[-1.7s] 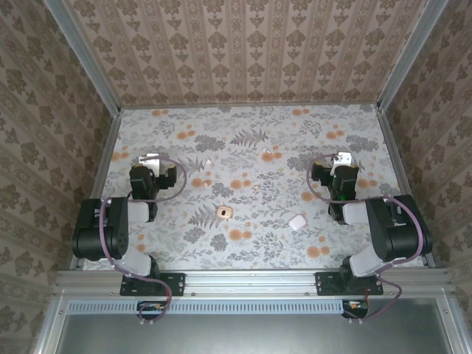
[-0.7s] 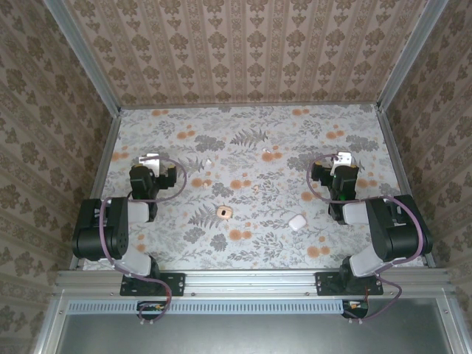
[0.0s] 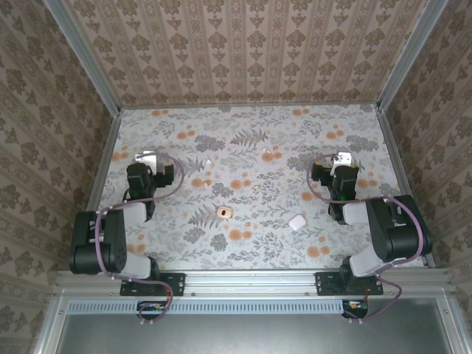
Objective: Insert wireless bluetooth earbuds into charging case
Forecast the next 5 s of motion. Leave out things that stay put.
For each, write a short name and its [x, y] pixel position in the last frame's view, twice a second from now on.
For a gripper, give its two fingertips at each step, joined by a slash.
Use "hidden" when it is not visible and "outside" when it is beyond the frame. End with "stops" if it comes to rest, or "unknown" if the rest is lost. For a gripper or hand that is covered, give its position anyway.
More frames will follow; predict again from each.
peach earbud charging case: [224, 212] [224, 212] [224, 212] hidden hidden hidden [218, 186] [219, 182] [219, 176] [220, 169] [221, 158]
robot's left gripper: [140, 165]/[166, 164] [131, 159]/[157, 154] [161, 180]/[179, 173] [181, 189]/[195, 182] [184, 192]/[196, 185] [184, 195]/[196, 187] [185, 182]/[194, 178] [209, 183]/[215, 185] [219, 183]/[223, 184] [220, 176]/[222, 176] [218, 154]/[219, 155]
robot's right gripper: [320, 161]/[346, 163] [310, 143]/[338, 147] [239, 199]/[262, 191] [219, 218]/[232, 200] [221, 222]/[229, 206] [224, 215]/[228, 206] [221, 199]/[225, 190] [222, 188]/[227, 178] [222, 189]/[226, 179] [227, 181]/[238, 164] [228, 151]/[236, 148]

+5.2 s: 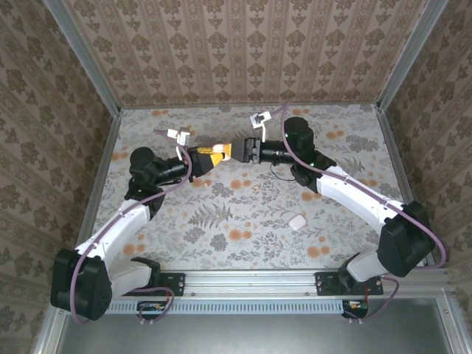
peach earbud charging case: [222, 152] [223, 153] [224, 153] [225, 154] [224, 158] [221, 162] [210, 164] [196, 170] [186, 176] [185, 179] [185, 181]
robot's left gripper: [220, 152]/[221, 154] [222, 152]/[222, 153] [219, 154]/[220, 157] [222, 155]/[223, 158] [222, 158]/[223, 160] [219, 167]/[220, 169] [206, 169]/[207, 171] [191, 179]/[193, 181] [182, 183]/[184, 185] [181, 187]/[183, 189] [182, 189]/[184, 191]
robot's right gripper: [224, 148]/[230, 146] [224, 148]/[225, 147] [226, 148]/[227, 147] [226, 148]/[227, 147] [226, 150]/[228, 148] [228, 149]/[233, 147] [235, 146]/[241, 145] [226, 155]/[235, 157] [201, 183]/[210, 184] stops

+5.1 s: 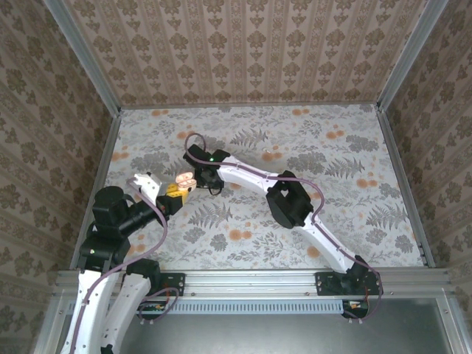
peach earbud charging case: [186, 181] [186, 182] [190, 180] [194, 176] [195, 174] [195, 174] [195, 175] [200, 172] [207, 169] [213, 166] [215, 163]
robot's left gripper: [182, 189]/[184, 191] [182, 189]/[185, 191] [186, 187]/[189, 189] [193, 181]/[195, 183] [193, 179]/[195, 181] [192, 180]/[194, 181] [192, 181]/[194, 182] [193, 182]/[195, 183] [202, 178]/[204, 180] [212, 170]/[214, 172] [221, 166]/[223, 167]
robot's right gripper: [201, 183]/[209, 183] [202, 182]/[207, 182] [217, 188]/[219, 187] [237, 200]/[240, 199] [238, 203]/[246, 201] [235, 201]/[243, 199] [238, 205]/[245, 203] [240, 204]/[244, 203] [245, 181]/[248, 181] [250, 157]/[253, 157] [237, 146]/[240, 146]

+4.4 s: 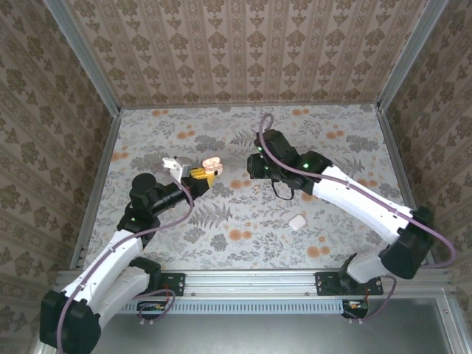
peach earbud charging case: [212, 167] [215, 164] [217, 161] [219, 159] [219, 159] [218, 160] [218, 160] [217, 159] [217, 158] [219, 160] [221, 164]
robot's left gripper: [210, 172]/[212, 174] [220, 167]/[222, 169] [221, 164]/[223, 166] [218, 164]/[220, 166] [217, 163]/[219, 165] [216, 165]/[218, 166] [215, 165]/[218, 166] [215, 165]/[217, 166] [215, 163]/[217, 165] [216, 164]/[218, 166] [218, 168]/[220, 170]
robot's right gripper: [249, 163]/[253, 163] [240, 147]/[243, 147] [223, 149]/[226, 149] [218, 153]/[221, 153] [214, 153]/[217, 152] [213, 157]/[216, 156] [213, 158]/[215, 157] [211, 159]/[216, 157] [202, 164]/[211, 159] [207, 156]/[219, 152] [215, 156]/[225, 152]

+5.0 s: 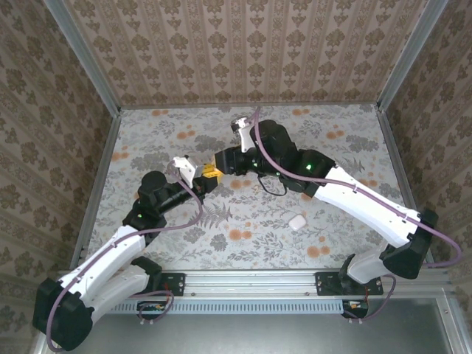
peach earbud charging case: [221, 164] hidden hidden hidden hidden hidden hidden [228, 175] [230, 178] stops
robot's left gripper: [218, 168]/[220, 170] [221, 171]/[223, 174] [222, 172]/[224, 175] [222, 174]/[224, 177] [223, 175]/[224, 178] [223, 176]/[224, 178] [223, 176]/[225, 179] [224, 178]/[225, 181] [225, 181]/[226, 183] stops
robot's right gripper: [215, 156]/[225, 152] [217, 167]/[227, 164] [215, 165]/[226, 162] [213, 167]/[224, 164] [217, 166]/[227, 162] [222, 169]/[233, 165] [216, 166]/[223, 163] [211, 166]/[217, 164] [215, 171]/[219, 168] [215, 175]/[220, 172] [214, 178]/[218, 175]

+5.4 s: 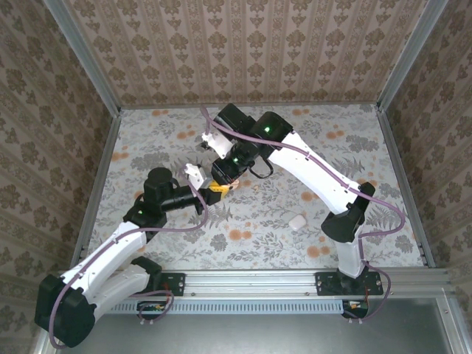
peach earbud charging case: [231, 181] hidden hidden hidden hidden hidden hidden hidden [226, 170] [223, 168] [217, 169]
robot's left gripper: [225, 184]/[226, 187] [225, 184]/[226, 187] [223, 179]/[225, 182] [223, 177]/[224, 180] [223, 177]/[224, 180] [223, 176]/[224, 179] [223, 176]/[224, 179] [223, 176]/[224, 179] [223, 175]/[224, 178] [222, 172]/[224, 175] [213, 172]/[215, 174]
robot's right gripper: [216, 180]/[219, 177] [220, 181]/[223, 178] [228, 176]/[236, 172] [217, 169]/[230, 164] [215, 169]/[229, 164] [217, 172]/[232, 166] [220, 172]/[234, 167] [223, 173]/[236, 168] [232, 168]/[243, 164] [238, 165]/[246, 163] [257, 162]/[264, 163]

